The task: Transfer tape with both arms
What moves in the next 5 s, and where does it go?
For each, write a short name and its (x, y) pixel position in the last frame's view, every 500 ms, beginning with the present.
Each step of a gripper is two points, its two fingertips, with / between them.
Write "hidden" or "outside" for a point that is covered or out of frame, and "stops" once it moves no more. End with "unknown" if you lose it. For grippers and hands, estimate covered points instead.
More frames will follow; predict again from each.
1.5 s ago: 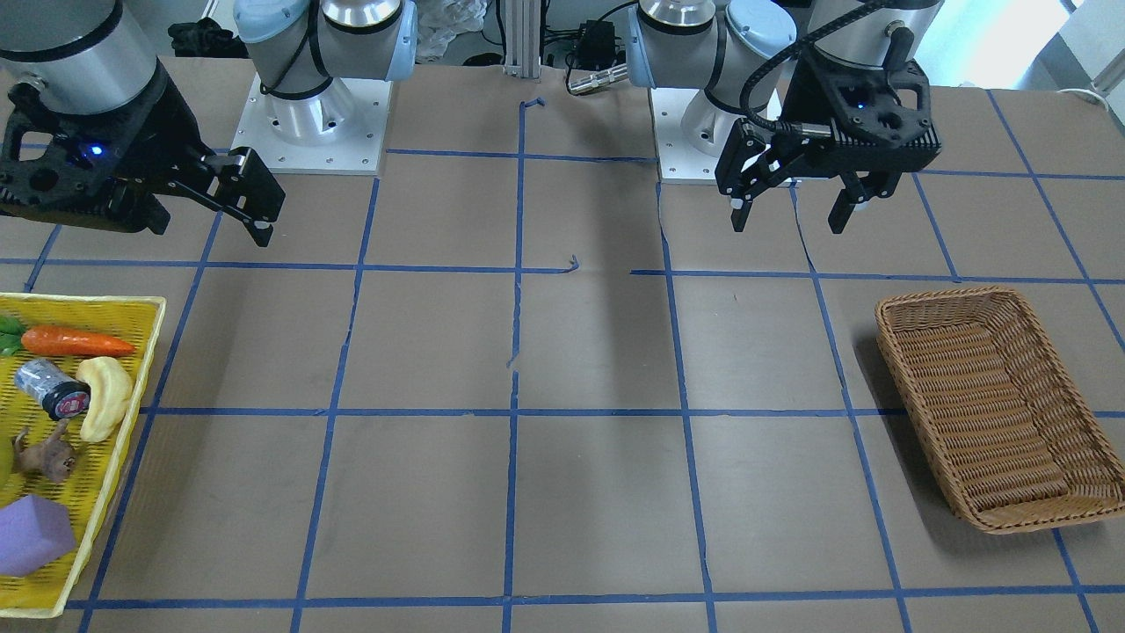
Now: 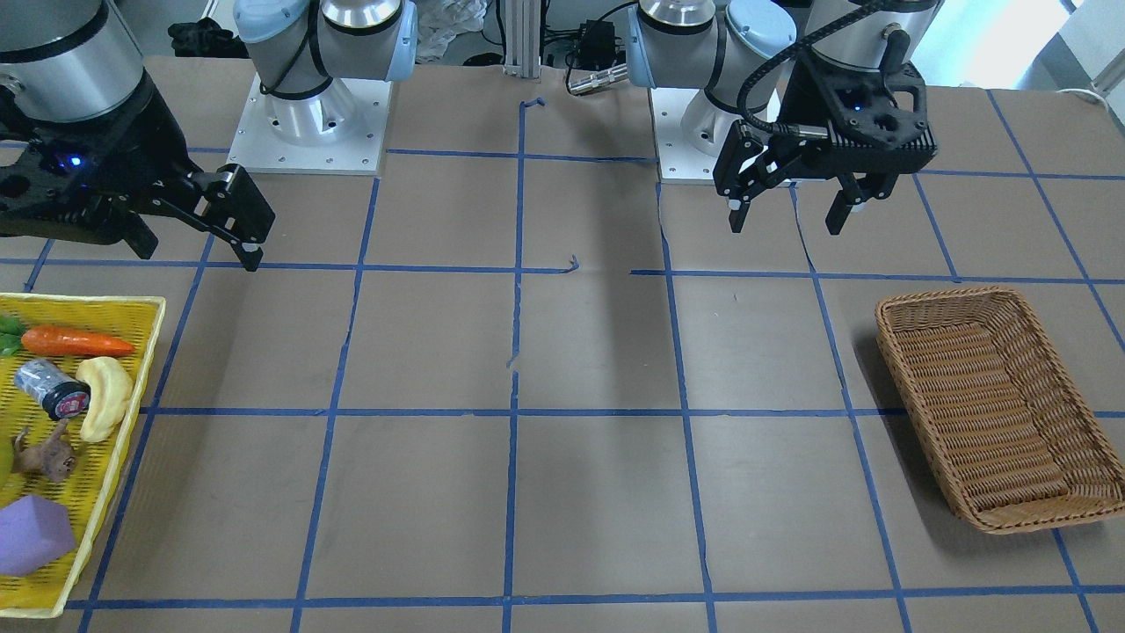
robot's right gripper: (252, 261)/(156, 250) (251, 261)/(154, 249) (251, 262)/(154, 250) (227, 263)/(127, 256) (43, 278)/outside outside outside (12, 434)/outside outside (30, 454)/(9, 460) (266, 452)/(248, 452)

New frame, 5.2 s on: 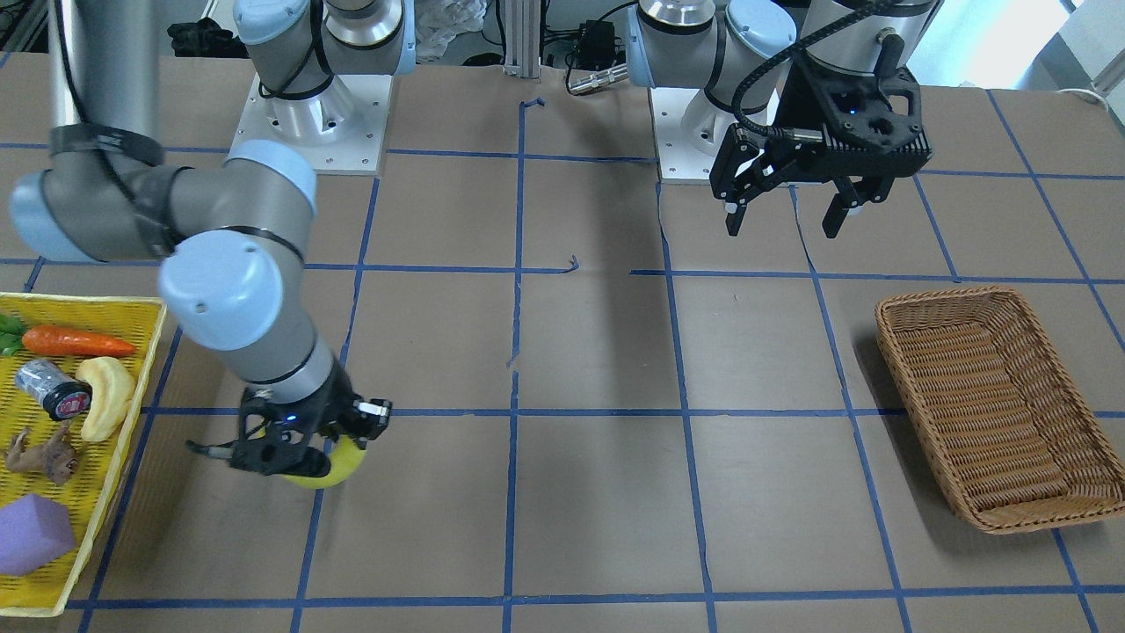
yellow tape roll: (323, 450) (382, 421) (440, 391) (499, 362) (504, 357) (504, 356) (502, 357) (495, 363) (488, 368) (538, 368) (611, 367)
robot's left gripper: (823, 233)/(735, 231) (822, 233)/(734, 231) (822, 233)/(734, 231) (826, 233)/(737, 231) (823, 236)/(735, 235) (716, 305)/(637, 300) (606, 359)/(538, 360) (564, 363)/(506, 365) (534, 375)/(508, 375) (531, 374)/(517, 374) (653, 371)/(637, 372)
robot's right gripper: (357, 439)/(340, 438) (494, 387)/(480, 385) (539, 360)/(524, 359) (558, 360)/(507, 354) (479, 385)/(412, 379) (345, 363)/(265, 361) (301, 288)/(209, 287) (291, 258)/(195, 257) stops

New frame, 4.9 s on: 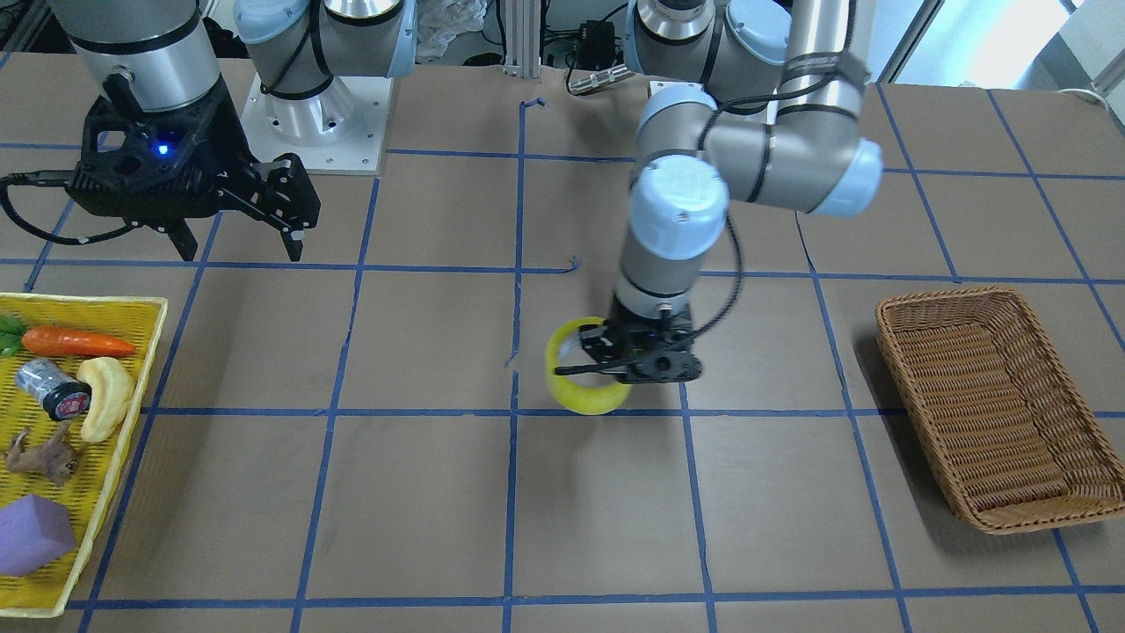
yellow tape roll: (589, 366) (734, 373) (878, 381) (996, 389) (991, 402) (986, 414) stops
robot's left gripper: (621, 370)/(606, 371) (858, 375)/(841, 376) (1018, 361)/(1002, 363) (1025, 396)/(1011, 397) (1045, 403)/(1007, 405) (1039, 394)/(963, 393) (871, 323)/(793, 331) (813, 234)/(725, 240) (848, 224)/(756, 228) (850, 222)/(757, 223) (843, 233)/(751, 231)

